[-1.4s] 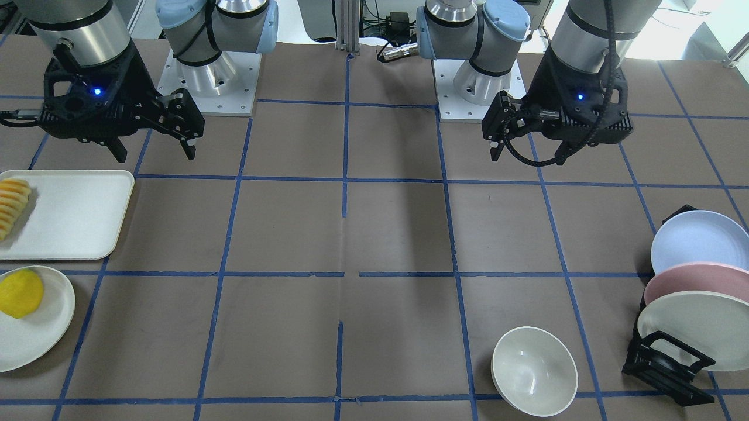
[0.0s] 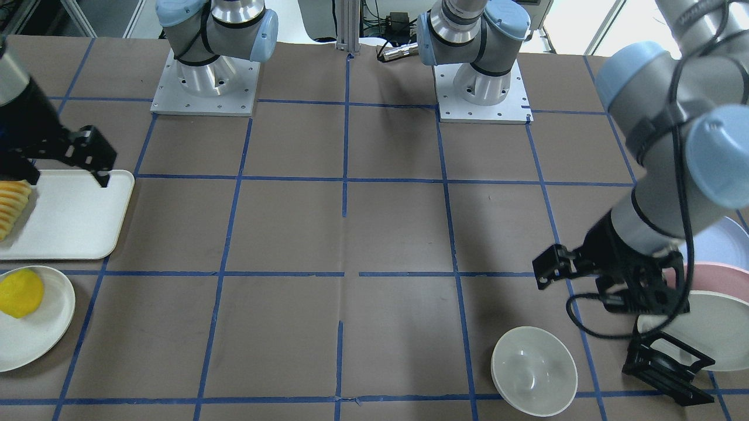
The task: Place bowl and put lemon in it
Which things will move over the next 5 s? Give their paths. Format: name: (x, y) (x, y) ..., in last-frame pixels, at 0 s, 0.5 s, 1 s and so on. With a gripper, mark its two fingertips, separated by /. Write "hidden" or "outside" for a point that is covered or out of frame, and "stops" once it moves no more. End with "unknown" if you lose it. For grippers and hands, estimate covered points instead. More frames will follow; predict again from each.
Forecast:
white bowl: (534, 371) (533, 371) (532, 371) (531, 371) (488, 340) (444, 309) (395, 287) (343, 272) stops
yellow lemon: (20, 292) (20, 292) (20, 292) (20, 292) (19, 292) (17, 291) (12, 268) (2, 223) (71, 214) (151, 211) (230, 207)
robot's left gripper: (595, 284)/(541, 282) (597, 362)/(548, 359) (584, 370)/(541, 367) (564, 371)/(555, 370) (565, 371)/(565, 371) (507, 327)/(507, 327) (406, 283)/(406, 283) (374, 276)/(374, 276) (374, 277)/(374, 277) (393, 279)/(378, 278) (465, 247)/(415, 244)
robot's right gripper: (107, 184)/(41, 181) outside outside (15, 297)/outside (50, 295)/(2, 305) (43, 297)/(10, 304) (25, 292)/outside (7, 234)/outside (38, 177)/outside (118, 184)/(80, 183) (243, 210)/(208, 207)

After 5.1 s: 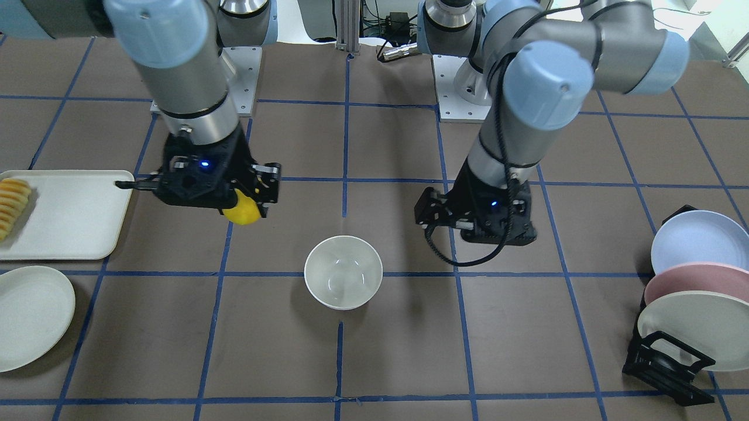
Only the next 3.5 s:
yellow lemon: (241, 207) (279, 233) (317, 259) (345, 278) stops
robot's left gripper: (478, 237)/(427, 234) (531, 174)/(474, 169) (538, 168)/(480, 162) (538, 165)/(481, 160) (540, 163)/(482, 158) (543, 162)/(485, 158) stops
robot's right gripper: (260, 212)/(225, 210) (347, 223)/(314, 223) (361, 266)/(331, 266) (359, 276)/(332, 277) (361, 276)/(328, 277) (361, 249)/(311, 251) (338, 174)/(281, 174) (274, 169)/(215, 166)

